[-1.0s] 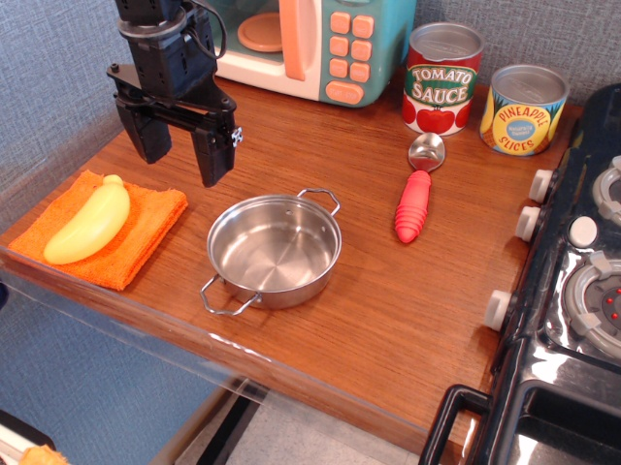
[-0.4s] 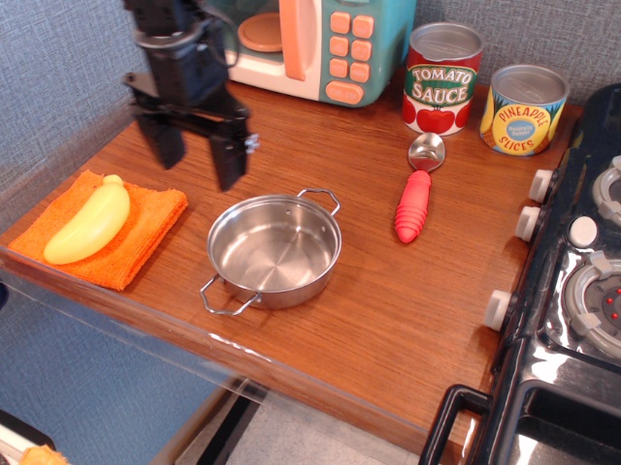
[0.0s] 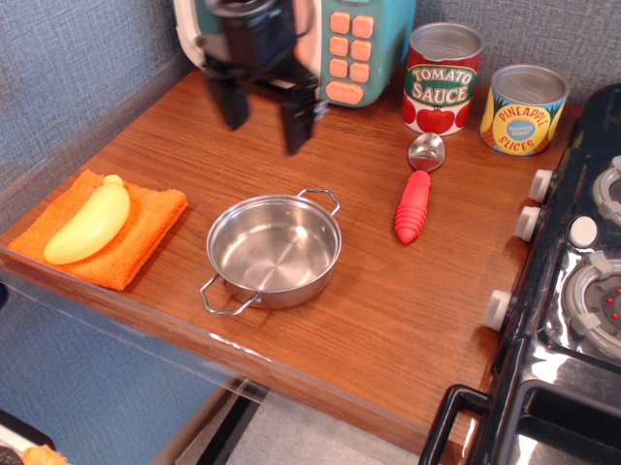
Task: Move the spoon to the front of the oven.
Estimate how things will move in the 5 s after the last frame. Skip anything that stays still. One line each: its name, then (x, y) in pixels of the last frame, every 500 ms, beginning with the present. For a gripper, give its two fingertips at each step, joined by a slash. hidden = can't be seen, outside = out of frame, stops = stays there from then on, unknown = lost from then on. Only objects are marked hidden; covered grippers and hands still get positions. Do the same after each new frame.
red-handled spoon: (418, 189) (418, 189) (418, 189) (424, 190) (426, 190) (474, 134) (365, 65) (232, 58) (182, 84) (188, 112) (196, 135)
black robot gripper: (236, 128)/(295, 153) (346, 136)/(411, 157) (395, 200)/(460, 220) (399, 207)/(454, 226) (405, 204)/(437, 217) (446, 148)/(479, 161) (335, 74)/(369, 84) (209, 59)/(239, 71) (160, 86)/(187, 98) (164, 115)/(191, 127) (172, 141)/(196, 153)

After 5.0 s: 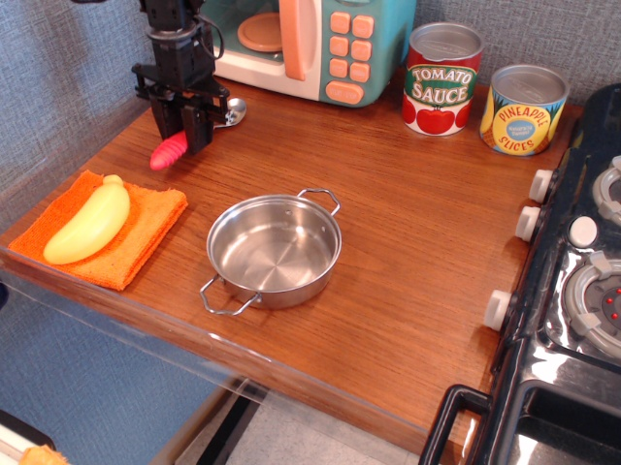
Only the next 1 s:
black robot gripper: (172, 141)/(196, 153) (168, 126)/(210, 143) (201, 95)/(254, 115)

